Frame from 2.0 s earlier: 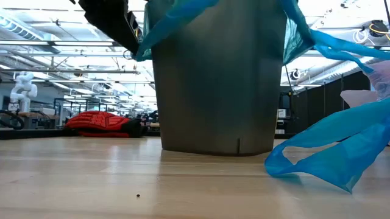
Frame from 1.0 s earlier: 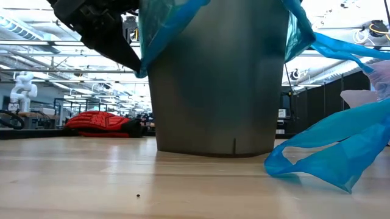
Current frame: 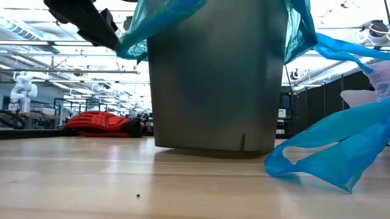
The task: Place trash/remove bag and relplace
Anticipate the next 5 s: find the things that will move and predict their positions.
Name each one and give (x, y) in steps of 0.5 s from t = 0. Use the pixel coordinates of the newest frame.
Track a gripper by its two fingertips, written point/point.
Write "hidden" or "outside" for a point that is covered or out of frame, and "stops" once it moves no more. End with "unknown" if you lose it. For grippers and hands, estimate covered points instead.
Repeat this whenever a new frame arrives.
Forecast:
dark gray trash bin: (215, 72) (216, 73) (217, 74) (219, 75) (219, 75) (219, 75) (226, 75) (229, 75) (229, 75) (229, 75) (219, 75)
green trash bag: (216, 16) (216, 16) (216, 17) (216, 19) (218, 12) (217, 12) (224, 19) (227, 22) (227, 22) (227, 22) (219, 21)
robot's left gripper: (122, 49)/(114, 41) (106, 26)/(96, 15) outside (190, 3)/(189, 1) outside outside (160, 14)/(160, 14) (153, 35)/(153, 35) (154, 36)/(154, 36) (153, 39)/(153, 39) (154, 41)/(154, 41)
robot's right gripper: (219, 69)/(219, 69) (220, 70)/(220, 70) (219, 69)/(219, 69) (214, 56)/(214, 56) (221, 14)/(221, 14) (216, 24)/(216, 24) (210, 57)/(210, 57) (217, 56)/(217, 56) (243, 27)/(243, 27) (291, 18)/(291, 18) outside

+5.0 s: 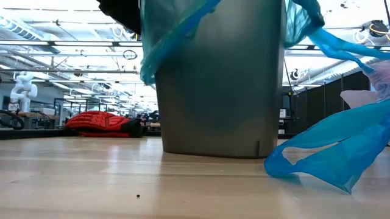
dark gray trash bin: (219, 75) (219, 75) (216, 75) (213, 75) (212, 75) (209, 75) (207, 75) (207, 75) (207, 75) (207, 75) (197, 75)
green trash bag: (219, 21) (219, 21) (216, 23) (213, 25) (212, 27) (207, 35) (204, 39) (206, 42) (207, 44) (208, 41) (198, 44)
robot's left gripper: (154, 41)/(154, 41) (153, 42)/(153, 42) (159, 42)/(159, 42) (157, 60)/(157, 60) (159, 45)/(159, 45) (160, 43)/(160, 43) (157, 51)/(157, 51) (153, 68)/(153, 68) (153, 66)/(153, 66) (155, 32)/(155, 32) (144, 60)/(144, 60)
robot's right gripper: outside outside (274, 71)/(274, 71) (291, 59)/(291, 59) outside (246, 40)/(246, 40) (239, 66)/(239, 66) (237, 83)/(237, 83) outside outside (202, 44)/(202, 44)

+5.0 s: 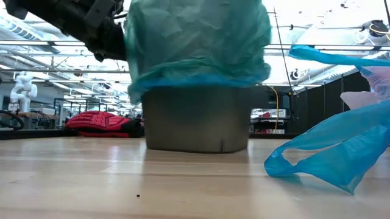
dark gray trash bin: (197, 75) (196, 75) (196, 75) (200, 75) (205, 75) (208, 75) (208, 75) (208, 75) (213, 75) stops
green trash bag: (198, 44) (199, 43) (199, 41) (204, 43) (208, 44) (210, 44) (208, 38) (211, 37) (216, 32) stops
robot's left gripper: (144, 60)/(144, 60) (147, 52)/(147, 52) (144, 36)/(144, 36) (141, 41)/(141, 41) stops
robot's right gripper: (202, 44)/(202, 44) (184, 28)/(184, 28) (191, 73)/(191, 73) (195, 86)/(195, 86) (201, 104)/(201, 104) (204, 109)/(204, 109) (204, 132)/(204, 132) (202, 108)/(202, 108) (202, 87)/(202, 87) (197, 77)/(197, 77) (190, 53)/(190, 53)

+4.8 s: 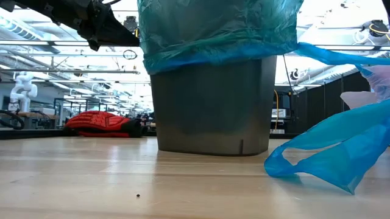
dark gray trash bin: (213, 75) (213, 75) (213, 75) (214, 75) (221, 75) (227, 75) (227, 75) (221, 75) (211, 75) (201, 76) (197, 76)
green trash bag: (218, 32) (217, 32) (217, 32) (220, 32) (227, 32) (232, 33) (232, 33) (225, 33) (215, 32) (205, 30) (202, 31)
robot's left gripper: (139, 42)/(139, 42) (139, 43)/(139, 43) (139, 43)/(139, 43) (139, 42)/(139, 42) (140, 39)/(140, 39) (145, 31)/(145, 31) (145, 34)/(145, 34) (141, 40)/(141, 40) (139, 43)/(139, 43) (139, 43)/(139, 43) (137, 47)/(137, 47)
robot's right gripper: (194, 67)/(194, 67) (188, 26)/(188, 26) (198, 28)/(198, 28) (203, 58)/(203, 58) (204, 68)/(204, 68) (226, 12)/(226, 12) (267, 42)/(267, 42) (288, 68)/(288, 68) (295, 88)/(295, 88) (266, 94)/(266, 94) (293, 105)/(293, 105)

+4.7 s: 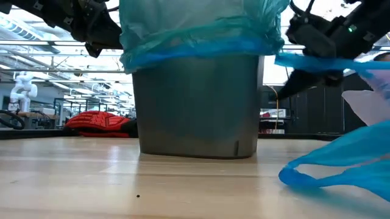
dark gray trash bin: (197, 76) (197, 76) (197, 76) (197, 76) (197, 76) (193, 76) (189, 76) (188, 76) (188, 76) (186, 76) (184, 76)
green trash bag: (201, 30) (203, 32) (205, 33) (205, 33) (202, 32) (200, 31) (197, 30) (197, 30) (191, 33) (187, 35) (184, 36)
robot's left gripper: (137, 46)/(137, 46) (136, 49)/(136, 49) (136, 48)/(136, 48) (136, 48)/(136, 48) (136, 48)/(136, 48) (136, 49)/(136, 49) (136, 50)/(136, 50) (135, 52)/(135, 52) (135, 53)/(135, 53) (143, 76)/(143, 76) (130, 63)/(130, 63)
robot's right gripper: (274, 101)/(274, 101) (309, 92)/(309, 92) (308, 49)/(308, 49) (291, 27)/(291, 27) (270, 41)/(270, 41) (260, 68)/(260, 68) (257, 78)/(257, 78) (293, 24)/(293, 24) (268, 28)/(268, 28) (249, 73)/(249, 73) (250, 73)/(250, 73)

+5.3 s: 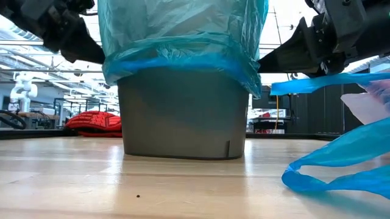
dark gray trash bin: (183, 76) (181, 76) (180, 76) (178, 76) (176, 76) (175, 76) (173, 76) (171, 76) (169, 76) (169, 76) (163, 76)
green trash bag: (182, 37) (182, 38) (181, 38) (180, 38) (176, 39) (173, 40) (170, 41) (169, 41) (167, 42) (167, 42) (161, 44)
robot's left gripper: (114, 64)/(114, 64) (116, 32)/(116, 32) (124, 59)/(124, 59) (126, 85)/(126, 85) (126, 91)/(126, 91) (116, 68)/(116, 68) (94, 50)/(94, 50) (93, 5)/(93, 5) (66, 50)/(66, 50) (96, 28)/(96, 28) (107, 56)/(107, 56)
robot's right gripper: (250, 74)/(250, 74) (253, 70)/(253, 70) (250, 71)/(250, 71) (243, 74)/(243, 74) (247, 101)/(247, 101) (260, 29)/(260, 29) (239, 34)/(239, 34) (234, 53)/(234, 53) (234, 54)/(234, 54) (234, 54)/(234, 54) (226, 58)/(226, 58)

